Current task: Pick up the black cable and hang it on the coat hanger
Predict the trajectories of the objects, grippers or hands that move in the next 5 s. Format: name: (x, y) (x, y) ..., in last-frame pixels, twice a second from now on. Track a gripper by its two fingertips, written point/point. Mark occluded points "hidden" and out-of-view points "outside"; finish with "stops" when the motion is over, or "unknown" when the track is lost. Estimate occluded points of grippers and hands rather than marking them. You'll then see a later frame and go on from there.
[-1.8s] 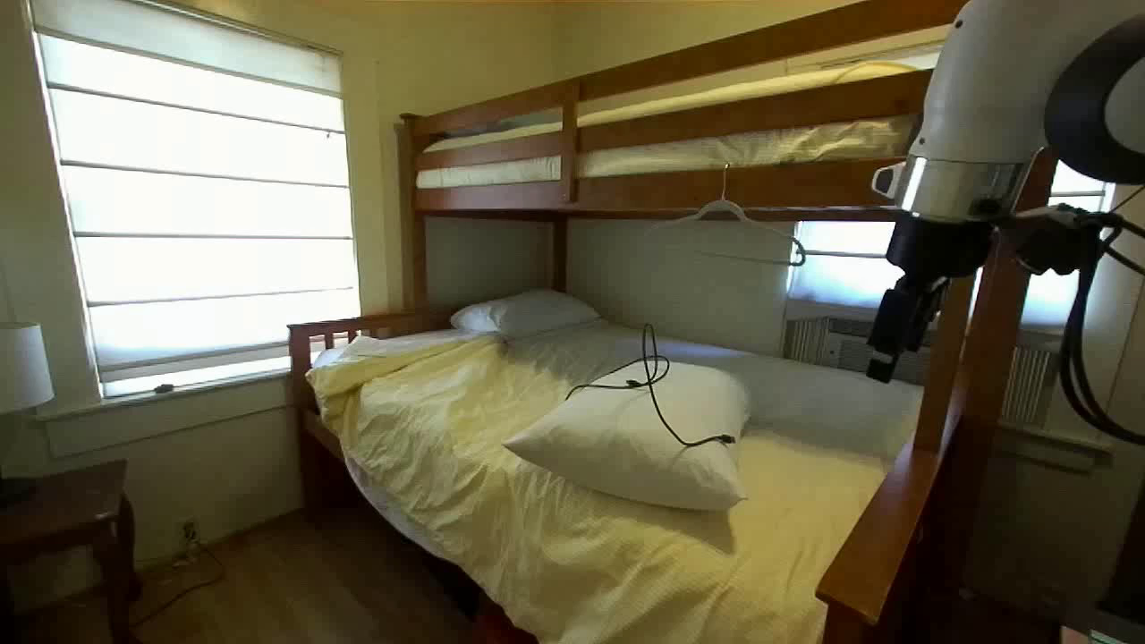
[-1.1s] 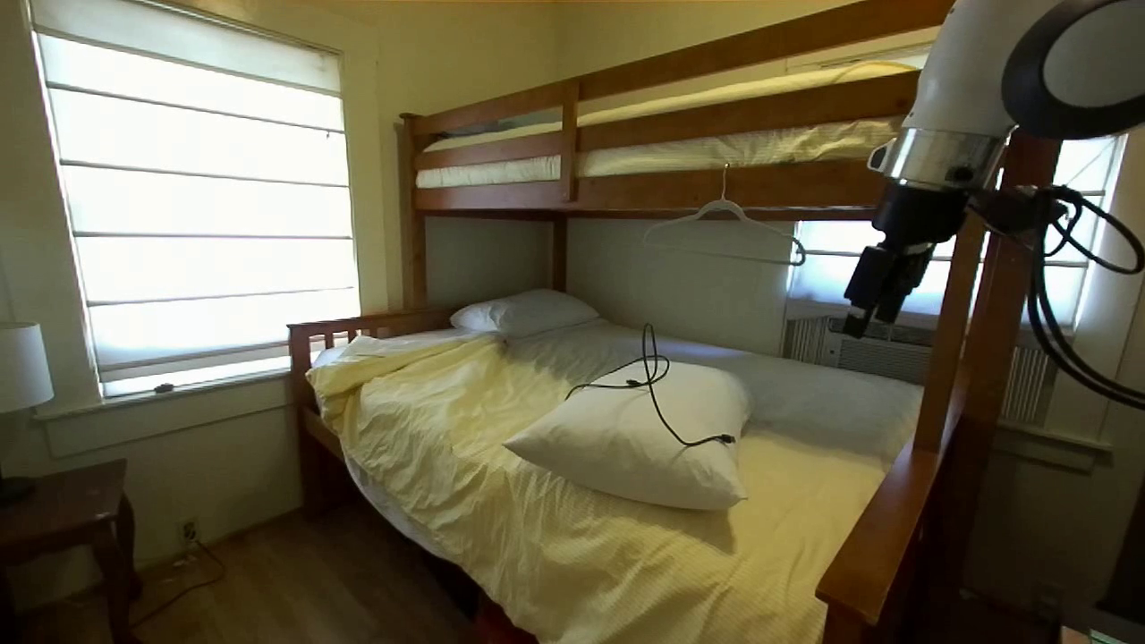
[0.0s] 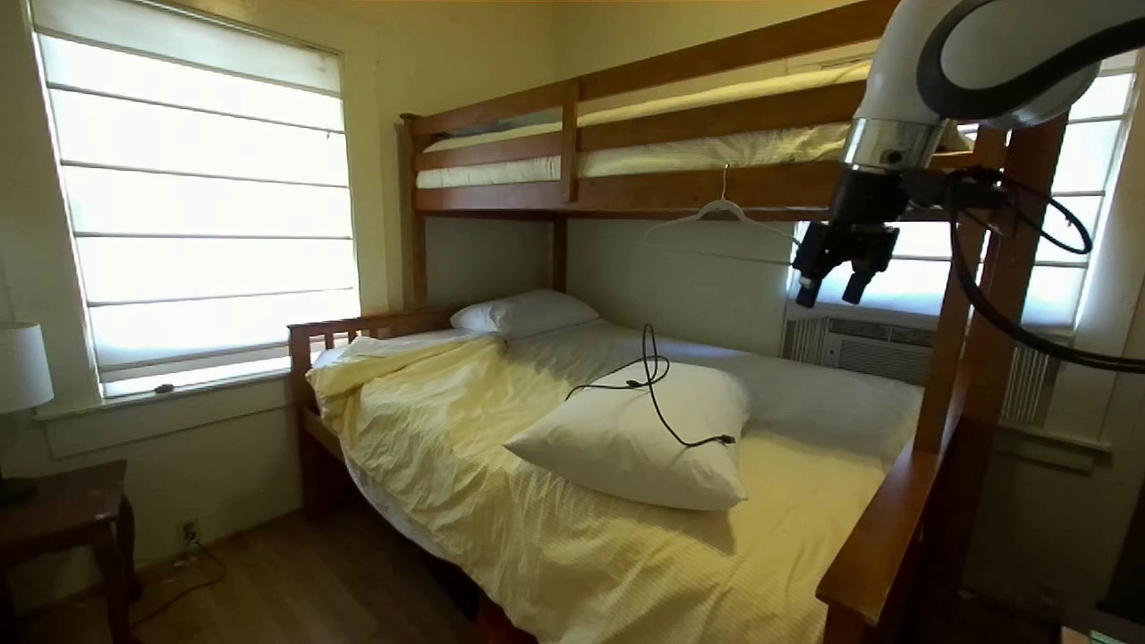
gripper: (848, 301)/(805, 305) (762, 243)/(713, 240) (750, 252)/(704, 252) (758, 267)/(711, 271) (779, 307)/(737, 327) (782, 306)/(744, 329) (766, 325)/(737, 351) (742, 339)/(722, 367) (735, 357)/(718, 385) (663, 369)/(655, 397) (643, 374)/(638, 403)

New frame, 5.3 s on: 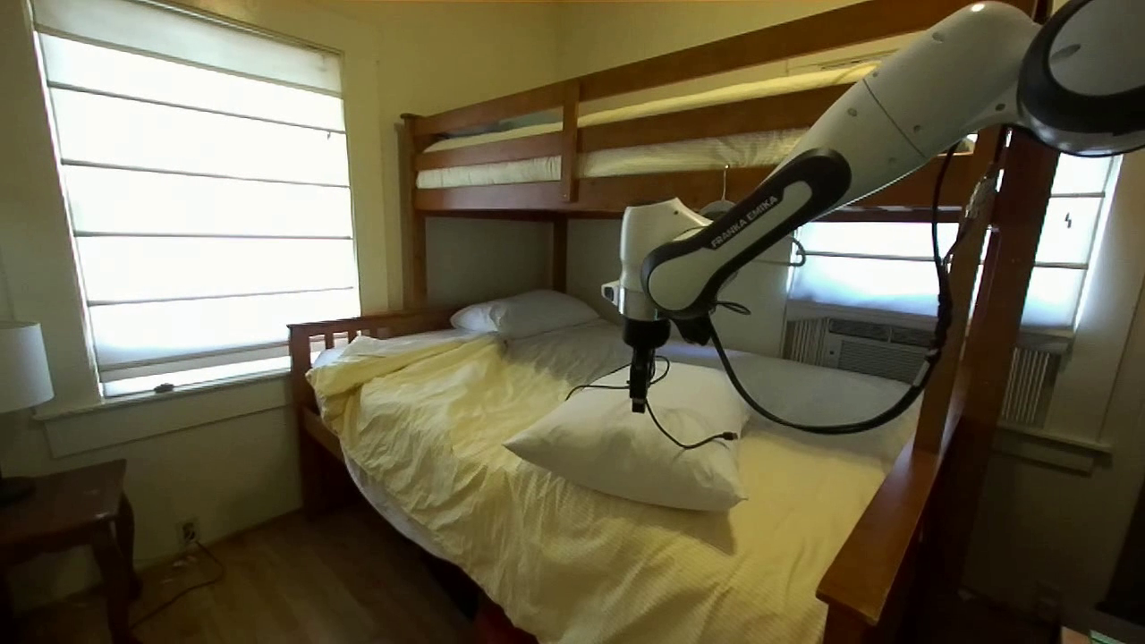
black cable: (648, 385) (653, 383) (641, 365) (629, 345) (626, 321) (624, 303) (639, 286) (651, 280) (651, 273) stops
gripper: (644, 385)/(639, 409) (656, 394)/(653, 403) (653, 390)/(652, 391) (665, 330)/(665, 333) (670, 297)/(670, 299) (676, 246)/(675, 248) (686, 219)/(685, 220) (696, 211)/(695, 213) (691, 184)/(689, 185) (671, 186)/(669, 187) (672, 177)/(670, 178)

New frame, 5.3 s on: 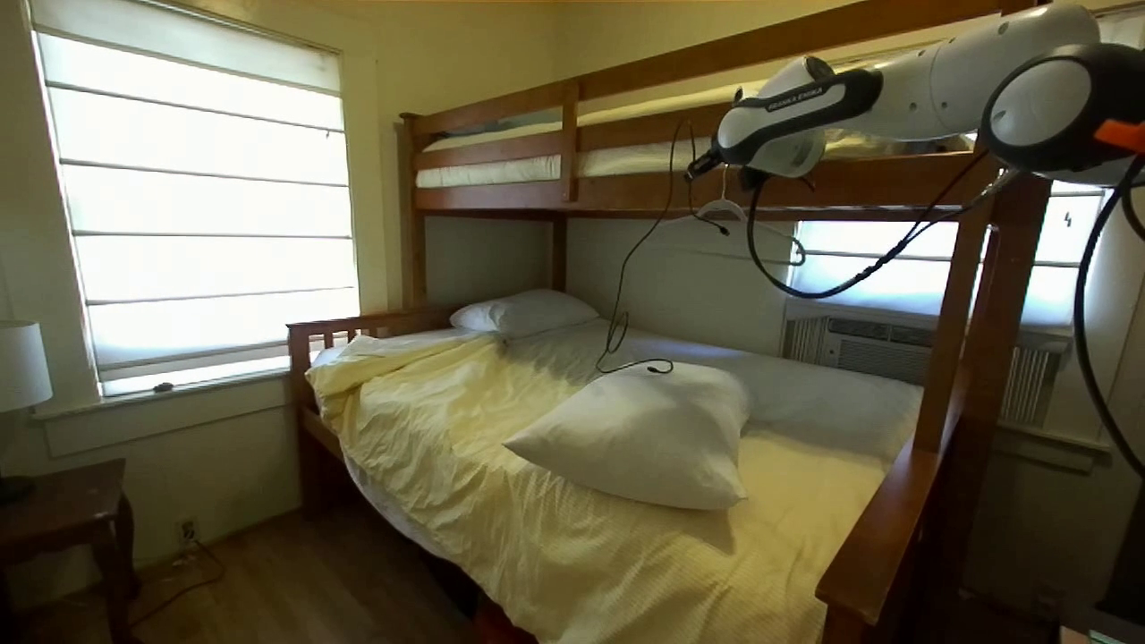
black cable: (646, 268) (661, 275) (676, 283) (689, 293) (695, 294) (688, 296) (683, 295) (681, 321) (684, 331) (677, 332) (675, 333)
gripper: (690, 179)/(688, 180) (714, 195)/(713, 196) (716, 205)/(715, 206) (741, 231)/(741, 233) (756, 229)/(755, 231) (732, 233)/(732, 234) (728, 229)/(727, 231) (744, 224)/(736, 234) (746, 216)/(728, 239) (727, 218)/(711, 246) (706, 240)/(696, 267)

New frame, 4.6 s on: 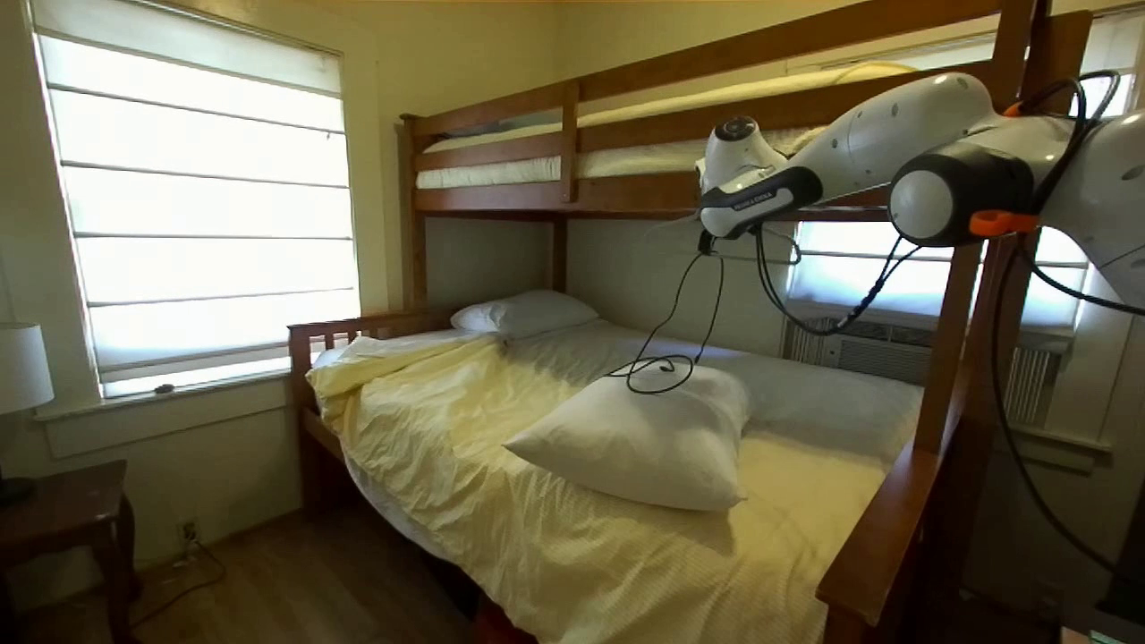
gripper: (722, 223)/(708, 251) (706, 239)/(696, 266) (672, 255)/(664, 280) (656, 280)/(639, 304) (668, 290)/(646, 311) (693, 308)/(666, 326) (699, 320)/(665, 330) (711, 335)/(674, 340) (702, 342)/(665, 340) (687, 334)/(653, 325) (686, 347)/(653, 336)

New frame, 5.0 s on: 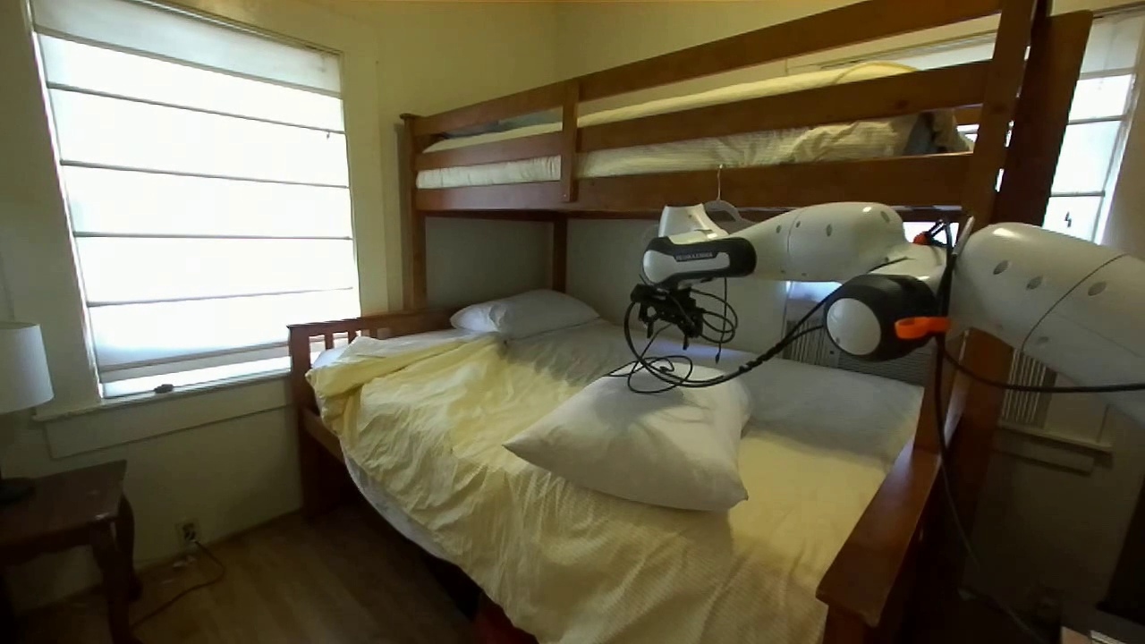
black cable: (676, 334) (676, 334) (679, 335) (681, 336) (683, 333) (682, 317) (691, 301) (710, 302) (714, 309) stops
gripper: (686, 347)/(653, 336) (689, 341)/(657, 330) (689, 347)/(660, 338) (693, 340)/(680, 335) (691, 333)/(689, 332) (686, 295)/(685, 295) (700, 240)/(699, 239) (728, 238)/(727, 237) (732, 248)/(726, 242) (721, 248)/(701, 233) (691, 287)/(659, 275)

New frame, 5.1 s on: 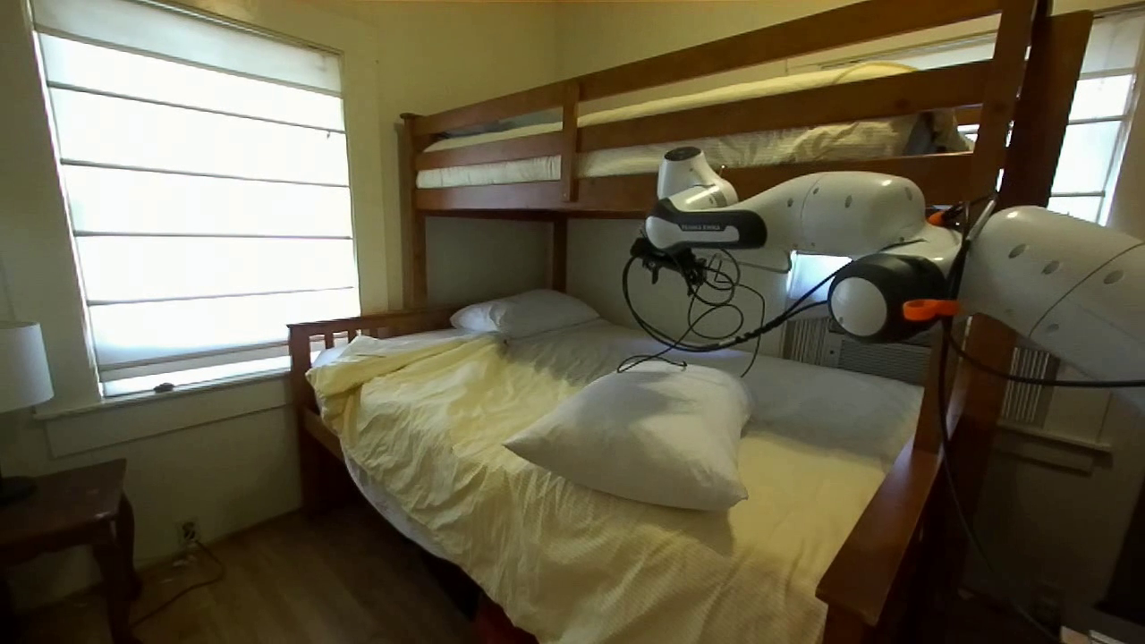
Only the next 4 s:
gripper: (691, 292)/(658, 281) (700, 313)/(666, 306) (705, 317)/(682, 312) (692, 311)/(688, 310) (693, 295)/(691, 294) (703, 259)/(701, 258) (714, 262)/(704, 256) (703, 291)/(674, 283) (684, 334)/(647, 335)

